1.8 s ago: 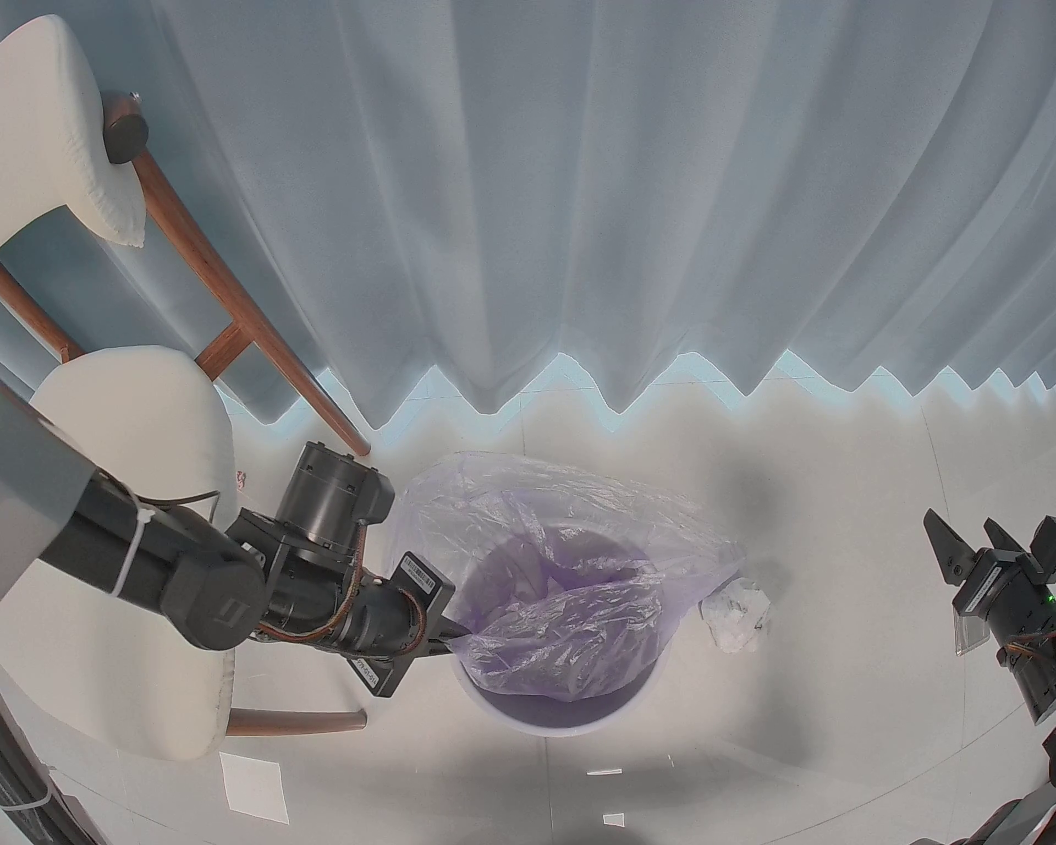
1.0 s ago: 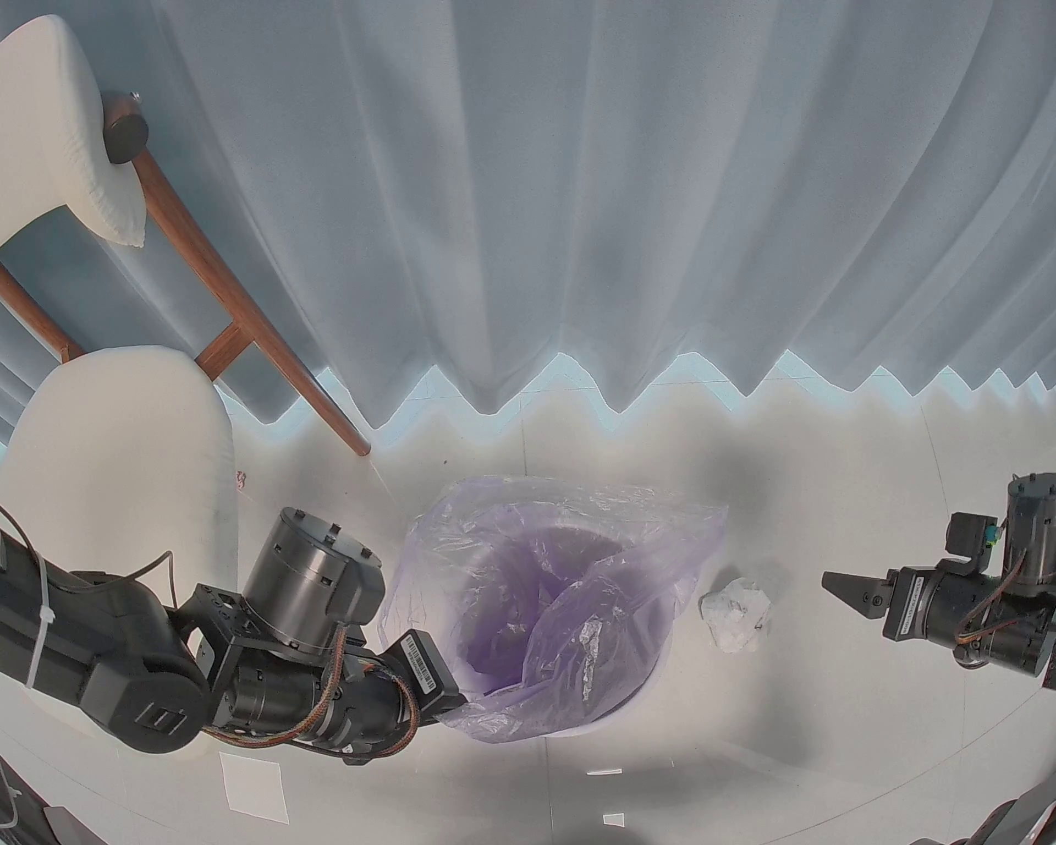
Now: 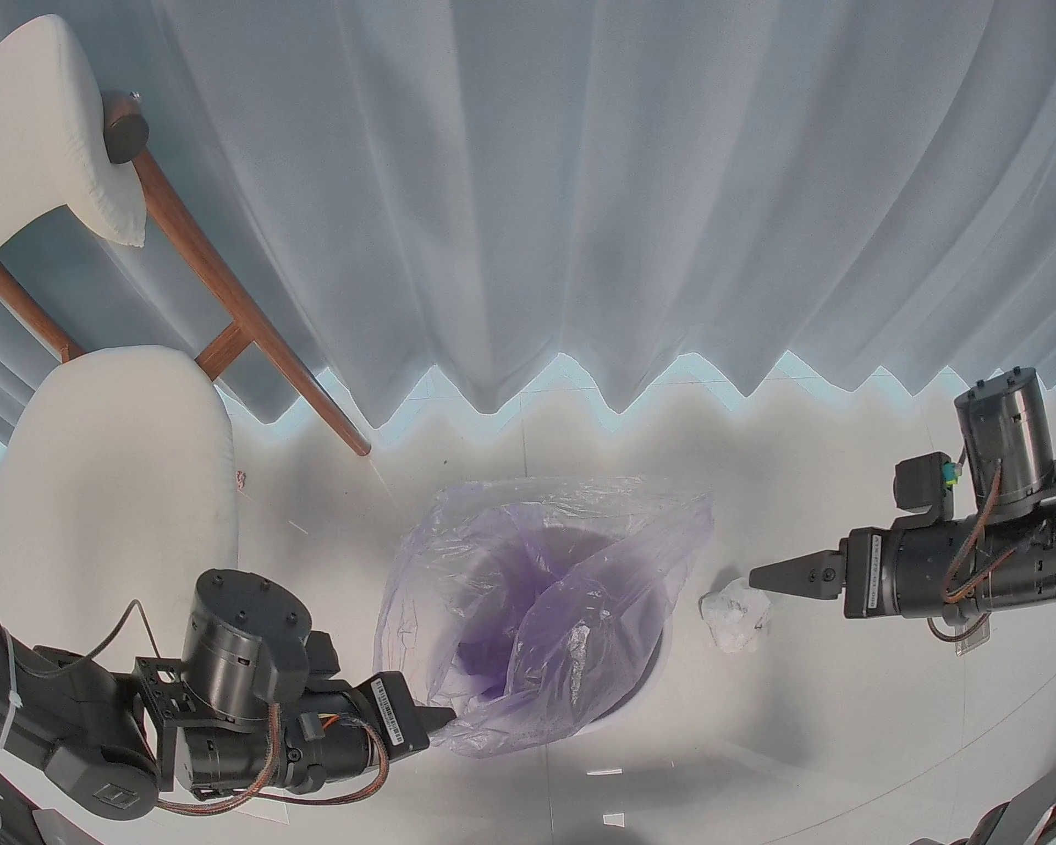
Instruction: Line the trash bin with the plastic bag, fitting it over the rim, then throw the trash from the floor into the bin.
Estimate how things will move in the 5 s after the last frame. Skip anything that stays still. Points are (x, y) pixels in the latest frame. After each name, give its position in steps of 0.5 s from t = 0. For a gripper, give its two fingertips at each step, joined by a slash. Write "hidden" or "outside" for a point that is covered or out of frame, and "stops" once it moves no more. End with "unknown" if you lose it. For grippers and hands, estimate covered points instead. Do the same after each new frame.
purple plastic bag: (538, 609) (540, 613) (540, 616) (540, 618) (544, 620) (556, 632) (567, 652) (564, 655) (562, 650) (562, 640) (565, 640)
robot's left gripper: (450, 717)/(454, 715) (461, 723)/(466, 722) (484, 739)/(488, 738) (486, 745)/(491, 744) (479, 745)/(484, 744) (448, 791)/(453, 791) (444, 792)/(448, 792) (431, 788)/(436, 788) (433, 773)/(438, 772) (439, 749)/(445, 748) (419, 747)/(503, 739)
robot's right gripper: (755, 587)/(828, 588) (679, 590)/(769, 587) (613, 613)/(710, 603) (574, 650)/(674, 633) (628, 649)/(635, 647) (707, 697)/(713, 696) (732, 736)/(737, 734) (696, 734)/(701, 732) (666, 716)/(671, 715) (664, 700)/(672, 698) (663, 728)/(751, 705)

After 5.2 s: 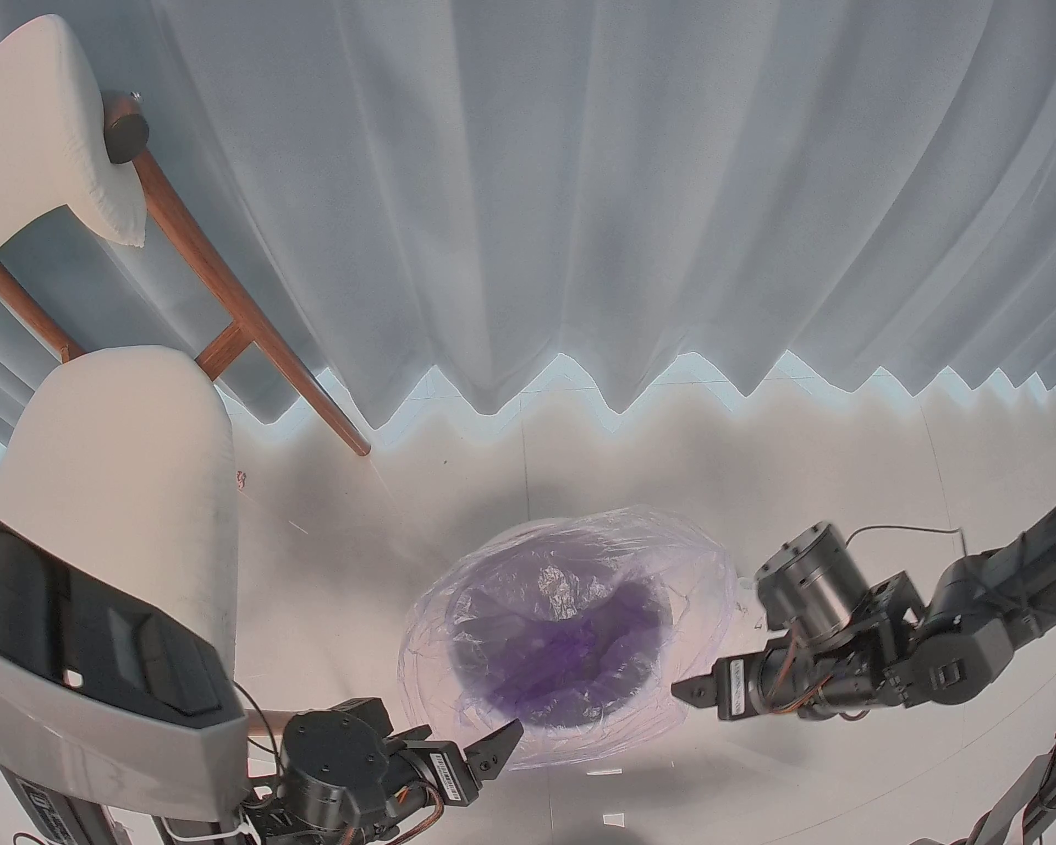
purple plastic bag: (566, 640) (566, 640) (566, 640) (566, 640) (559, 612) (552, 626) (549, 610) (553, 615) stops
robot's left gripper: (429, 729)/(515, 724) (374, 577)/(460, 590) (404, 541)/(485, 556) (444, 566)/(469, 571) (451, 519)/(455, 520) (428, 545)/(432, 545) (429, 509)/(433, 509) (433, 545)/(437, 545) (434, 565)/(439, 565) (380, 510)/(467, 509) (361, 606)/(450, 619)
robot's right gripper: (679, 696)/(767, 680) (717, 536)/(792, 546) (696, 524)/(763, 520) (680, 546)/(729, 540) (676, 484)/(680, 483) (670, 512)/(674, 512) (656, 483)/(704, 491) (696, 574)/(764, 579) (675, 607)/(745, 605) (666, 599)/(737, 598) (703, 596)/(707, 596)

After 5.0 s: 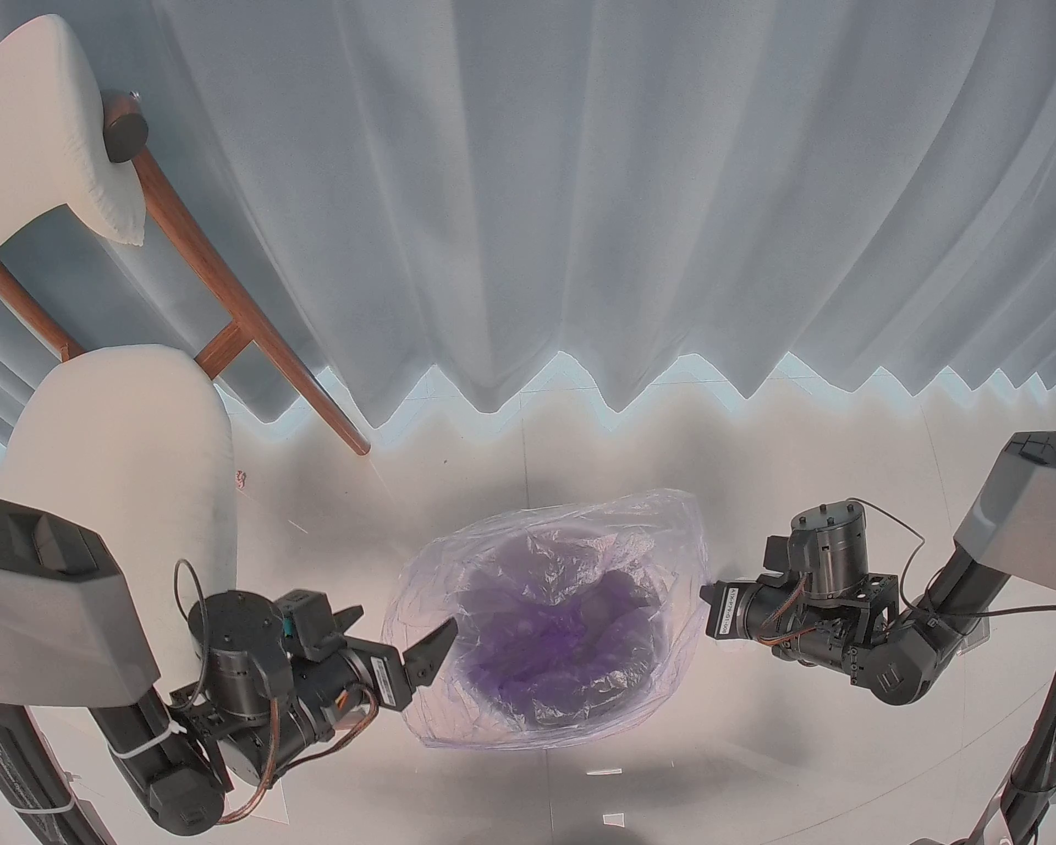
purple plastic bag: (549, 622) (551, 624) (550, 622) (550, 621) (552, 623) (557, 622) (563, 619) stops
robot's left gripper: (361, 606)/(450, 619) (377, 632)/(457, 625) (357, 639)/(431, 620) (343, 640)/(415, 618) (348, 640)/(420, 621) (347, 631)/(427, 613) (390, 682)/(484, 684) (412, 700)/(509, 703) (415, 692)/(511, 691) (411, 687)/(506, 685) (386, 697)/(481, 697)
robot's right gripper: (703, 596)/(707, 596) (701, 600)/(705, 600) (701, 596)/(705, 596) (703, 586)/(706, 587) (703, 591)/(706, 592) (740, 586)/(744, 586) (752, 639)/(756, 639) (759, 636)/(762, 636) (716, 649)/(720, 649) (739, 650)/(742, 651) (755, 634)/(800, 659)

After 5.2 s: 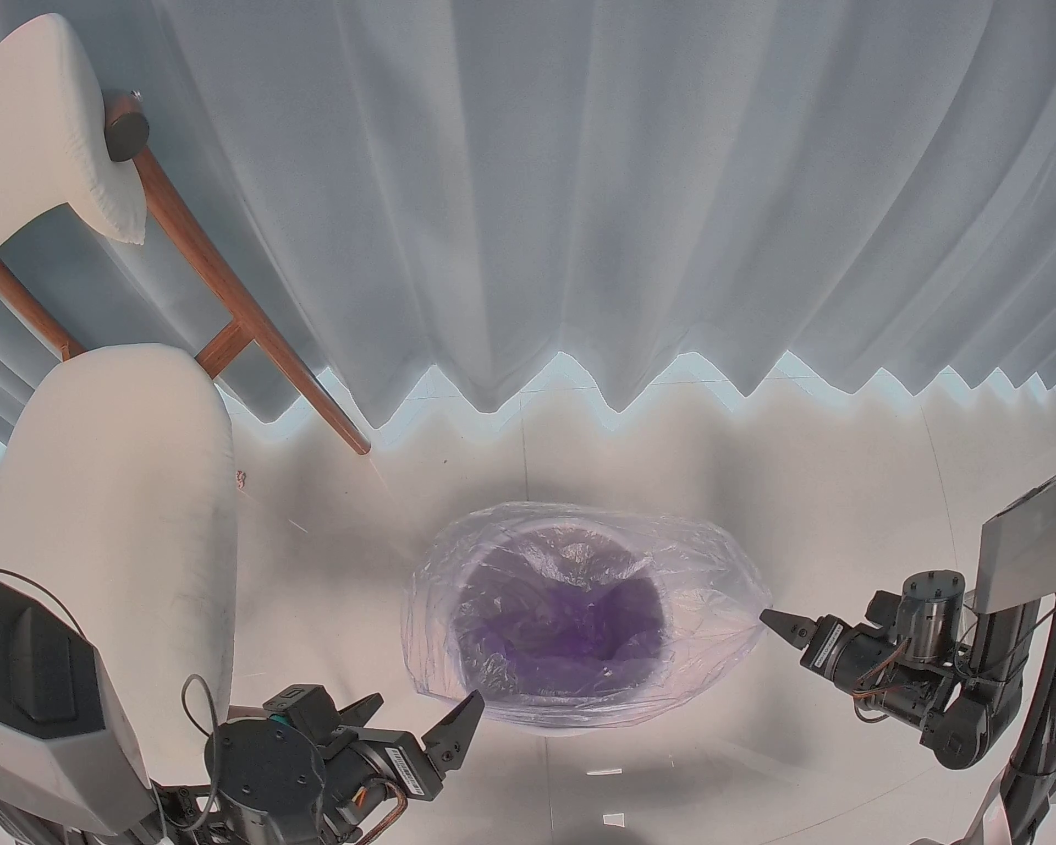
purple plastic bag: (573, 616) (569, 617) (566, 619) (566, 619) (566, 619) (564, 620) (560, 620) (568, 600) (592, 553) (617, 512) (640, 498)
lavender trash bin: (558, 627) (558, 627) (558, 627) (558, 627) (558, 627) (558, 627) (559, 626) (574, 603) (605, 552) (637, 508) (663, 492)
robot's left gripper: (380, 696)/(475, 695) (378, 694)/(473, 693) (365, 681)/(460, 677) (326, 600)/(418, 619) (379, 641)/(461, 711) (319, 629)/(355, 696) (283, 578)/(315, 629) (280, 579)/(316, 636) (279, 579)/(329, 639) (356, 625)/(425, 673) (510, 625)/(606, 594)
robot's right gripper: (763, 624)/(809, 650) (759, 622)/(806, 637) (673, 623)/(738, 611) (635, 587)/(706, 566) (645, 592)/(719, 568) (626, 618)/(702, 591) (608, 626)/(682, 601) (633, 618)/(653, 613) (657, 591)/(668, 590) (732, 541)/(743, 545) (766, 535)/(777, 540)

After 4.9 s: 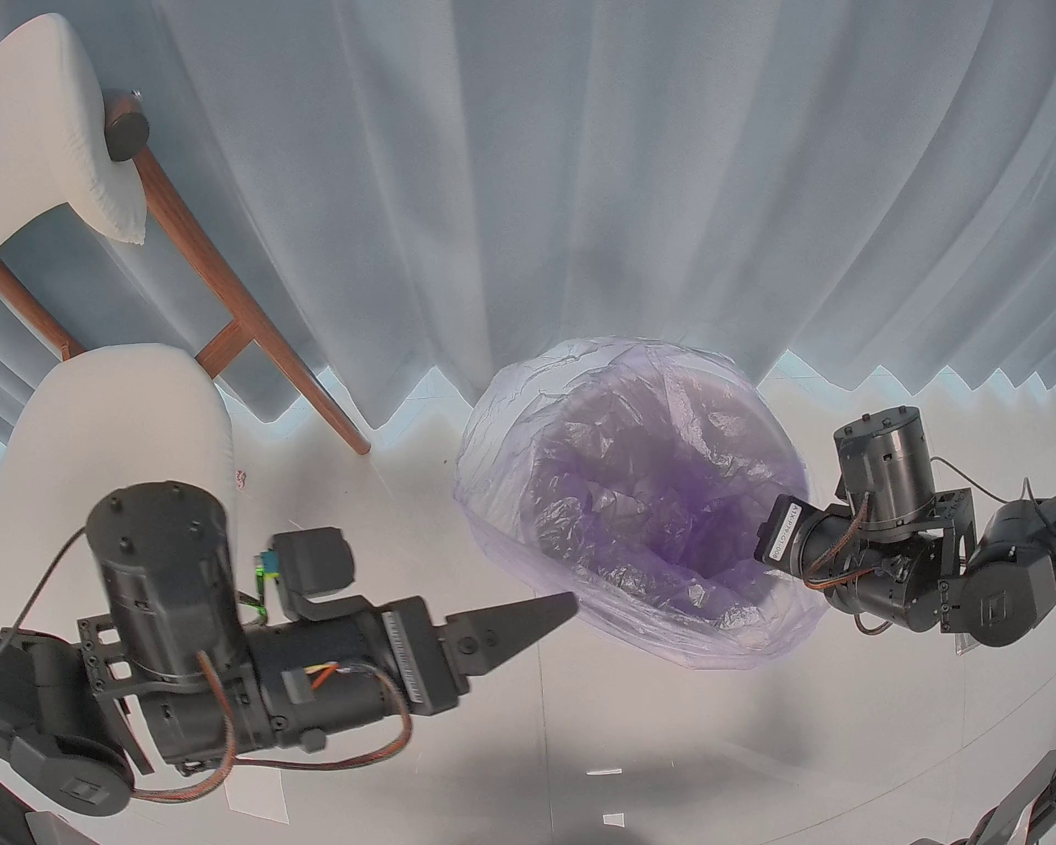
purple plastic bag: (639, 500) (645, 490) (651, 484) (655, 481) (656, 470) (667, 470) (667, 451) (667, 446) (666, 483) (665, 574) (672, 647)
lavender trash bin: (662, 495) (670, 482) (677, 479) (680, 474) (691, 451) (704, 427) (709, 415) (707, 421) (702, 462) (692, 566) (696, 643)
robot's left gripper: (478, 622)/(570, 600) (576, 625)/(678, 566) (607, 587)/(705, 515) (624, 570)/(686, 524) (609, 563)/(615, 559) (534, 616)/(539, 614) (543, 577)/(547, 575) (521, 561)/(557, 543) (444, 594)/(538, 551) (382, 527)/(447, 467) (398, 505)/(461, 455)
robot's right gripper: (761, 537)/(772, 542) (773, 526)/(783, 531) (780, 522)/(790, 528) (783, 520)/(793, 526) (791, 503)/(801, 510) (800, 487)/(809, 495) (802, 483)/(809, 494) (804, 490)/(812, 501) (805, 525)/(814, 534) (794, 585)/(804, 588) (799, 624)/(807, 623)

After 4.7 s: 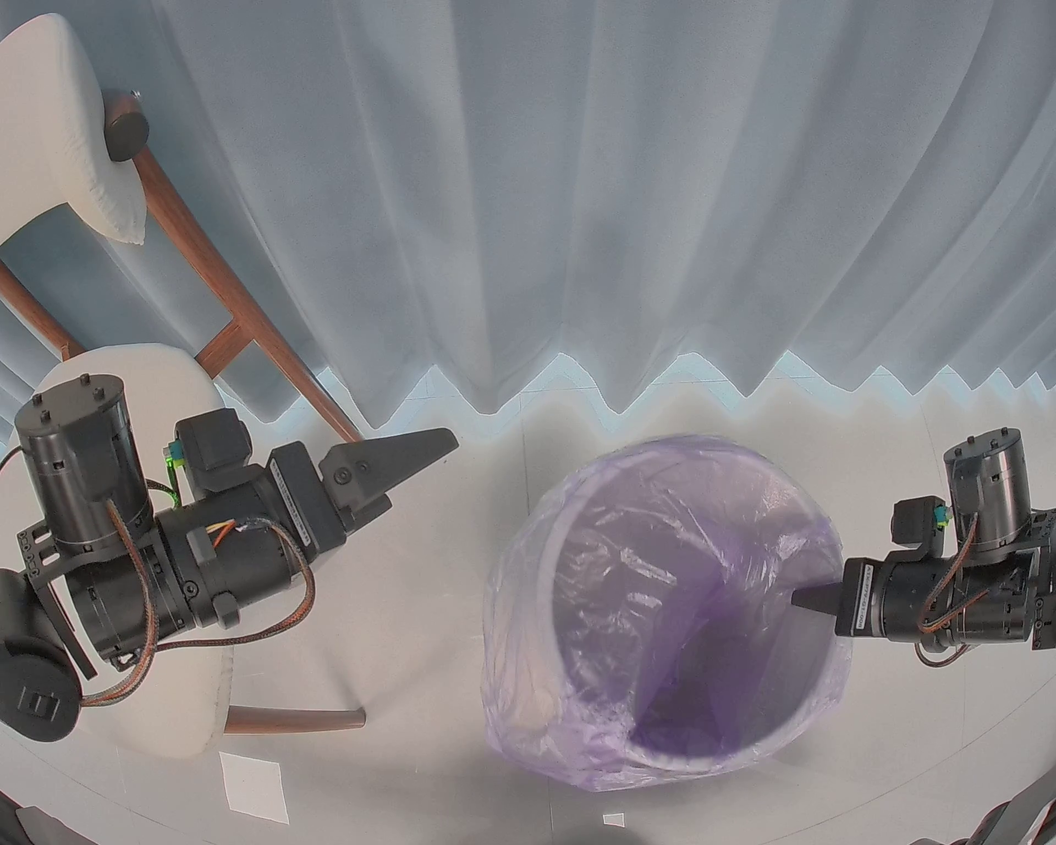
purple plastic bag: (667, 616) (675, 668) (678, 673) (681, 677) (681, 681) (680, 685) (679, 688) (676, 690) (670, 682) (664, 673) (675, 656)
lavender trash bin: (691, 611) (700, 665) (700, 667) (700, 668) (701, 675) (702, 682) (702, 686) (700, 687) (704, 675) (708, 664) (720, 642)
robot's left gripper: (385, 495)/(446, 436) (447, 524)/(520, 483) (530, 564)/(624, 567) (549, 541)/(553, 540) (537, 528)/(541, 526) (459, 538)/(537, 515) (510, 568)/(600, 559) (542, 557)/(546, 557) (526, 571)/(530, 570) (492, 564)/(495, 563) (467, 560)/(524, 537)
robot's right gripper: (795, 604)/(803, 605) (801, 633)/(809, 631) (801, 643)/(809, 640) (802, 633)/(810, 630) (808, 646)/(815, 643) (810, 644)/(818, 641) (804, 648)/(812, 645) (803, 648)/(811, 645) (799, 638)/(805, 635) (815, 625)/(820, 623) (825, 613)/(830, 611)

